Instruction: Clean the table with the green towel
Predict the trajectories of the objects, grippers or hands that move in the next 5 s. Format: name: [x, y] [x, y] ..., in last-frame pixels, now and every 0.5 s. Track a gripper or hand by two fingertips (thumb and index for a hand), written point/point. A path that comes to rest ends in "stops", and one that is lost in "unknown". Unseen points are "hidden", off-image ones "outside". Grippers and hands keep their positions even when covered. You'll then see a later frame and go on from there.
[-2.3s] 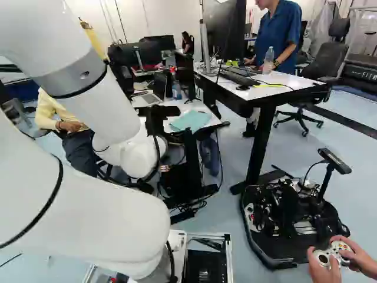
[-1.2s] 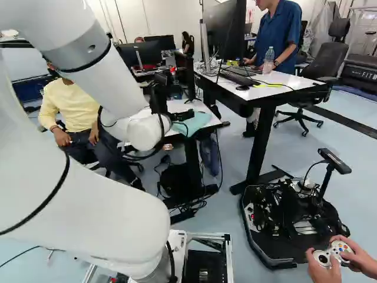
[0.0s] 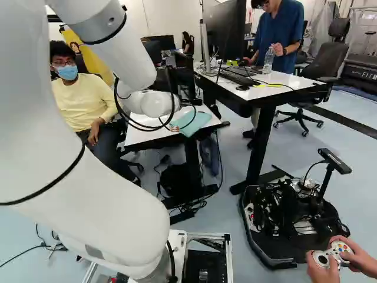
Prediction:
clear plastic water bottle: [269, 60] [269, 60] [270, 47] [271, 33] [270, 13] hidden hidden hidden hidden hidden [275, 32]
black robot gripper: [202, 104]/[193, 101] [203, 105]/[190, 102] [204, 106]/[188, 104] [204, 107]/[187, 105] [205, 107]/[187, 106] [205, 110]/[186, 109] [205, 112]/[186, 111] [205, 114]/[185, 113] [205, 116]/[185, 114] stops

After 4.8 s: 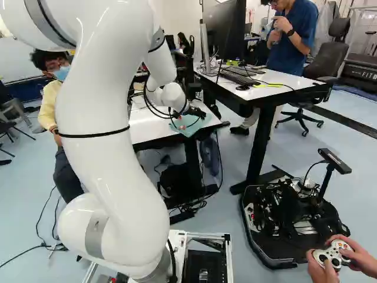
green towel: [191, 122] [191, 122] [190, 122] [190, 121] [190, 121] [190, 120] [190, 120] [189, 120] [188, 120] [187, 118] [185, 116]
clear plastic water bottle: [276, 32] [274, 32] [271, 40] [270, 51] [274, 56] [278, 62] stops
black robot gripper: [204, 118]/[185, 115] [202, 119]/[185, 116] [200, 118]/[187, 116] [197, 118]/[191, 117] [196, 117]/[191, 116] [195, 117]/[192, 116] [195, 117]/[192, 116] [194, 114]/[191, 114] [193, 111]/[190, 111] [191, 110]/[188, 109] [189, 107]/[186, 107]
hand on the left: [326, 260]/[311, 249] [326, 260]/[311, 249] [326, 260]/[311, 249] [326, 260]/[311, 249] [325, 260]/[310, 250] [323, 259]/[309, 251] [330, 258]/[309, 251] stops

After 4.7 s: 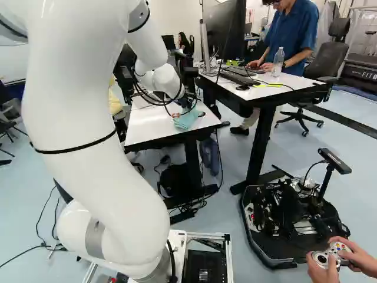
green towel: [187, 118] [185, 114] [181, 110] [178, 106] [173, 101] [168, 97] [163, 96] [158, 97] [156, 97] stops
black robot gripper: [190, 109]/[187, 109] [188, 106]/[185, 106] [185, 102]/[182, 102] [181, 97]/[178, 97] [176, 93]/[173, 93] [171, 88]/[168, 88] [166, 87]/[163, 87] [162, 88]/[159, 88] [160, 88]/[157, 88] stops

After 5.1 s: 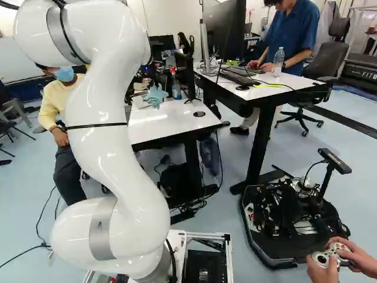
green towel: [155, 97] [156, 101] [157, 105] [158, 110] [158, 114] [158, 116] [157, 116] [157, 116] [157, 117] [158, 118] [159, 120]
black robot gripper: [158, 88]/[156, 88] [159, 93]/[156, 93] [160, 97]/[157, 97] [161, 101]/[158, 101] [161, 106]/[158, 106] [162, 110]/[159, 110] [162, 111]/[159, 111] [162, 111]/[159, 111] [162, 112]/[159, 112] [163, 113]/[160, 113] [164, 115]/[161, 115]

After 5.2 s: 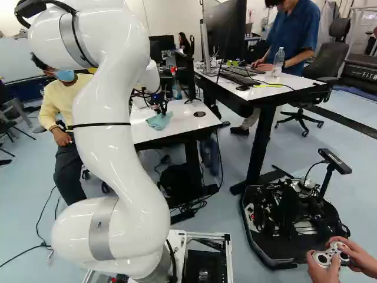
green towel: [159, 121] [164, 118] [162, 117] [157, 117] [157, 119] [164, 119] [166, 116] [161, 115] [158, 115] stops
hand on the left: [336, 255]/[312, 251] [329, 255]/[312, 250] [332, 257]/[312, 250] [337, 259]/[312, 250] [337, 257]/[312, 250] [330, 254]/[312, 250] [328, 256]/[311, 250] [331, 256]/[311, 251] [334, 255]/[311, 253] stops

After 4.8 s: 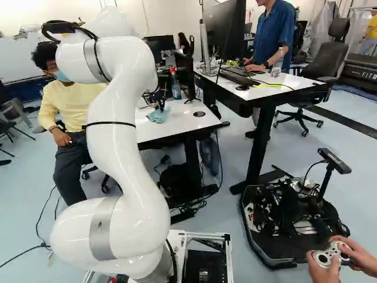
green towel: [158, 115] [158, 114] [158, 111] [157, 107] [156, 104] [154, 102] [153, 99] [152, 95] [152, 95] [154, 97] [161, 97]
black robot gripper: [163, 110]/[160, 110] [162, 106]/[159, 106] [162, 103]/[157, 102] [163, 100]/[154, 99] [163, 97]/[152, 95] [164, 95]/[149, 92] [162, 91]/[146, 89] [155, 85]/[146, 84] [155, 83]/[148, 83] [157, 84]/[150, 83] [165, 85]/[156, 83]
hand on the left: [335, 256]/[311, 251] [336, 256]/[311, 251] [335, 256]/[311, 251] [334, 256]/[311, 251] [334, 256]/[311, 251] [334, 256]/[311, 252] [334, 255]/[311, 251] [331, 250]/[307, 246] [320, 235]/[296, 232] [319, 232]/[294, 230] [327, 242]/[301, 238]
hand on the right: [338, 245]/[329, 240] [339, 249]/[329, 240] [339, 251]/[329, 240] [339, 252]/[329, 240] [339, 253]/[329, 241] [339, 253]/[329, 241] [339, 252]/[328, 240] [333, 244]/[324, 235] [321, 228]/[313, 222] [319, 226]/[311, 221] [326, 235]/[318, 229]

